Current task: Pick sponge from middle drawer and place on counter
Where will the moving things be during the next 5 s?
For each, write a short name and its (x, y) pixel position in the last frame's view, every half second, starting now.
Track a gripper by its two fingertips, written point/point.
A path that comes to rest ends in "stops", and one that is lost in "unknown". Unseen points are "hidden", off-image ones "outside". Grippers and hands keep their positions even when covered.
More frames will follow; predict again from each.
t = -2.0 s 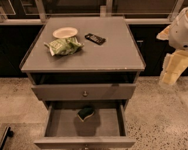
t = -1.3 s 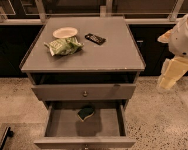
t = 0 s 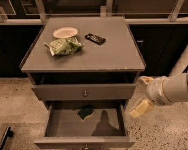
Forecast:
robot gripper with tan fingers: (131, 115)/(140, 77) (123, 125)/(139, 93) (117, 131)/(135, 103) (113, 133)/(130, 109) (111, 130)/(127, 107) (106, 127)/(121, 104) (99, 124)/(113, 102) (99, 125)/(114, 103) (94, 125)/(110, 104) (88, 124)/(105, 105) (84, 124)/(100, 104)

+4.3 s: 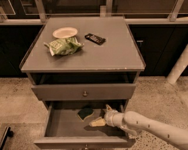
green and yellow sponge: (85, 114) (85, 114) (85, 114) (85, 114) (85, 114) (84, 114) (83, 115) (83, 115) (82, 117) (86, 119) (90, 122)
robot gripper with tan fingers: (90, 125)/(106, 105) (85, 124)/(102, 105) (81, 123)/(97, 104) (77, 123)/(93, 104) (75, 124)/(90, 104) (76, 120)/(89, 105) (76, 119)/(88, 106) (76, 119)/(87, 107) (75, 120)/(85, 108) (78, 123)/(89, 109) (81, 126)/(94, 111)

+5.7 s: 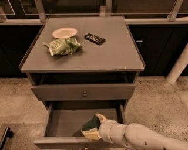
green and yellow sponge: (92, 127) (94, 121) (102, 104) (107, 92) (109, 92) (111, 85) (117, 69) (119, 58) (118, 54) stops
robot gripper with tan fingers: (82, 132)/(96, 115) (86, 128)/(97, 108) (94, 113)/(103, 91) (100, 102)/(107, 77) (102, 103)/(105, 76) (105, 97)/(108, 69) (110, 80)/(113, 54) (113, 67)/(116, 44) (113, 62)/(116, 42) stops

